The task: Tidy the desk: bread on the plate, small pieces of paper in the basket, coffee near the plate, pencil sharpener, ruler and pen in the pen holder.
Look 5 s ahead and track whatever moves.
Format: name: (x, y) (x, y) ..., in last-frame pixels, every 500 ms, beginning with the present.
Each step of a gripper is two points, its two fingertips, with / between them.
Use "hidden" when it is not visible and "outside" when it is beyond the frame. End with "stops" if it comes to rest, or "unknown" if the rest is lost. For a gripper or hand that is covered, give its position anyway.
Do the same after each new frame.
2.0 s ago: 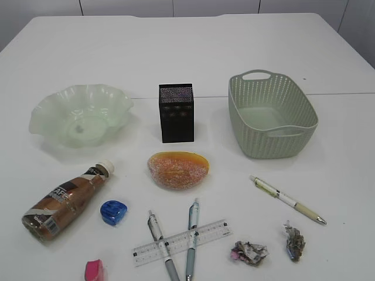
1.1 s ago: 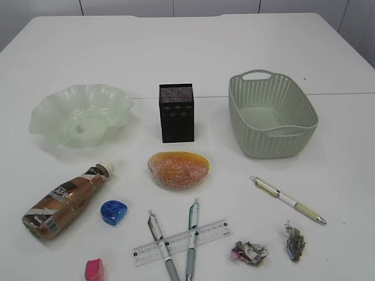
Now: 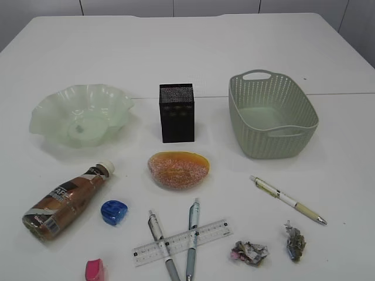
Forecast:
sugared bread roll: (178, 170) (178, 170) (178, 170) (178, 170) (178, 170) (178, 170) (179, 170) (181, 171) (183, 173) (187, 170) (184, 171)
robot's left gripper: outside outside (24, 40)/(48, 42) (134, 105)/(146, 117) (154, 129)/(162, 148) (174, 144)/(180, 169) (176, 142)/(183, 168) (177, 154)/(185, 179) (180, 164)/(184, 176) (181, 153)/(184, 163) (177, 116)/(181, 125)
robot's right gripper: outside outside outside outside outside outside stops

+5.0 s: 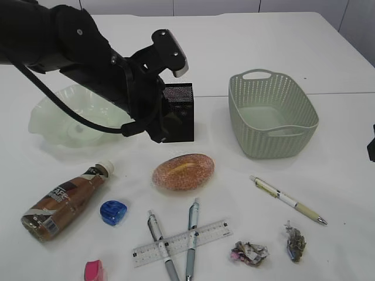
sugared bread roll: (183, 172) (184, 171) (185, 170) (187, 168) (187, 170) (185, 168) (174, 137) (111, 96) (68, 77) (78, 104) (79, 119)
robot's left gripper: (176, 117)/(181, 126) (183, 132)/(195, 161) (186, 159)/(196, 188) (189, 161)/(197, 181) (190, 165)/(195, 177) (188, 164)/(192, 176) (178, 128)/(182, 141) (111, 84)/(118, 94) (70, 68)/(80, 77) (74, 84)/(94, 98) (73, 92)/(95, 102)
robot's right gripper: outside outside outside (372, 161)/outside (370, 162)/outside (370, 162)/outside (370, 162)/outside (370, 162)/outside (372, 166)/outside stops

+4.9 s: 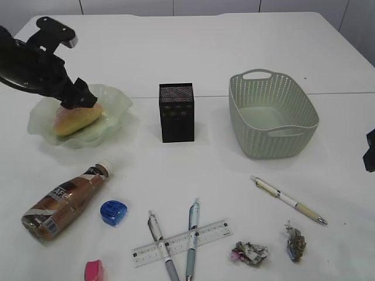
crumpled paper with pink patch: (250, 253) (250, 253) (250, 253) (250, 253) (250, 253) (250, 253) (250, 253) (252, 259) (260, 181) (269, 95) (257, 122)
robot's left gripper: (77, 87)/(98, 100) (15, 122)/(41, 132) outside/(29, 110) outside outside outside/(3, 156) outside/(5, 154) stops
robot's right gripper: (372, 166)/outside (369, 176)/outside (315, 210)/(346, 198) (266, 235)/(293, 218) (247, 260)/(271, 240) (236, 254)/(259, 235) (238, 263)/(258, 246) (246, 259)/(251, 254) (253, 182)/(258, 179) (271, 79)/(275, 78) (251, 91)/(282, 88)

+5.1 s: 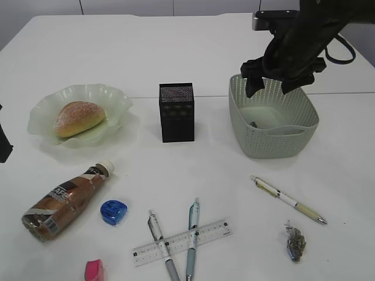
dark crumpled paper: (295, 242) (295, 242) (295, 242) (295, 242) (295, 243) (295, 243) (294, 220) (288, 118) (276, 98) (259, 125) (259, 125)
robot's left gripper: outside/(5, 153) outside/(5, 154) outside/(8, 149) outside/(10, 148) outside/(11, 146) outside/(13, 142) outside/(12, 142) outside/(12, 141) outside/(14, 138) outside/(21, 125) (25, 148)/(49, 157)
robot's right gripper: (253, 93)/(284, 90) (275, 115)/(306, 112) (307, 183)/(343, 178) (275, 215)/(311, 210) (276, 245)/(310, 238) (279, 252)/(304, 247) (289, 240)/(291, 239) (288, 94)/(290, 94) (269, 91)/(288, 89) (283, 124)/(309, 120) (309, 157)/(338, 151)

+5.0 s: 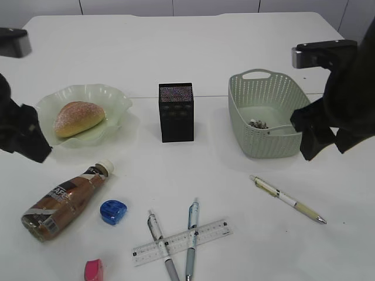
brown coffee bottle: (66, 202) (66, 202) (66, 202) (66, 202) (66, 201) (67, 194) (64, 173) (32, 148) (30, 114) (66, 146) (85, 139)
robot's left gripper: (19, 144)/(44, 151) (35, 176)/(60, 192) (54, 170)/(78, 184) (62, 187)/(84, 201) (66, 196)/(86, 209) (70, 193)/(87, 204) (69, 168)/(87, 177) (35, 142)/(59, 150) (33, 109)/(56, 111) (67, 143)/(87, 145) (86, 127)/(105, 131)
robot's right gripper: (307, 152)/(336, 146) (327, 197)/(356, 187) (328, 199)/(358, 189) (327, 198)/(356, 188) (327, 197)/(357, 187) (327, 196)/(356, 186) (327, 196)/(356, 186) (327, 196)/(356, 186) (327, 196)/(356, 186) (325, 194)/(354, 184) (321, 189)/(350, 179)

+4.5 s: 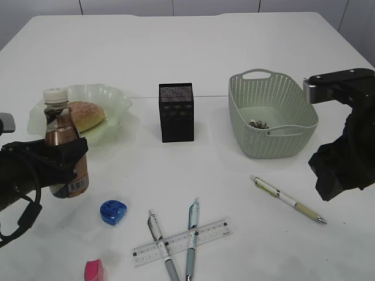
brown coffee bottle: (65, 146) (85, 139) (104, 132) (112, 137) (112, 137) (109, 143) (105, 150) stops
robot's left gripper: (67, 143)/(87, 145) (84, 128)/(104, 132) (110, 124)/(127, 129) (116, 135)/(133, 140) (115, 133)/(135, 140) (110, 107)/(134, 116) (86, 35)/(115, 46) (12, 57)/(47, 66) outside (12, 223)/(41, 218) (46, 238)/(76, 229)
robot's right gripper: (325, 194)/(354, 184) (321, 189)/(350, 179) (319, 186)/(348, 177) (316, 182)/(345, 173) (316, 182)/(345, 173) (316, 182)/(345, 173) (316, 182)/(345, 173) (316, 182)/(345, 173) (315, 182)/(344, 173) (313, 180)/(342, 171) (312, 179)/(341, 170)

